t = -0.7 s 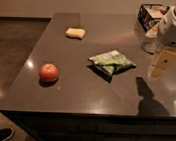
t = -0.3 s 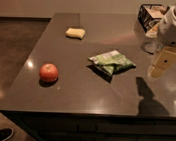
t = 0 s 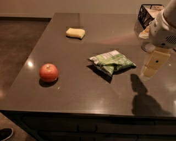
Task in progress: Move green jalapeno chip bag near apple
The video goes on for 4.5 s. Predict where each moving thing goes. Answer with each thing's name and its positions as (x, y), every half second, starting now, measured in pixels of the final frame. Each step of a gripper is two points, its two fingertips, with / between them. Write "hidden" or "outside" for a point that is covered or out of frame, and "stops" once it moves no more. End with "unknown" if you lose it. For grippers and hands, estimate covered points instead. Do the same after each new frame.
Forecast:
green jalapeno chip bag: (111, 63) (111, 63) (111, 63) (111, 63) (111, 63) (108, 63) (99, 64) (87, 66) (82, 67) (81, 69)
robot gripper: (144, 79)/(140, 37) (134, 77)/(127, 38) (125, 76)/(117, 40) (118, 76)/(110, 42) (114, 76)/(107, 50) (108, 70)/(104, 58) (98, 68)/(96, 61) (86, 68)/(84, 61) (81, 69)/(79, 63) (79, 70)/(78, 64)

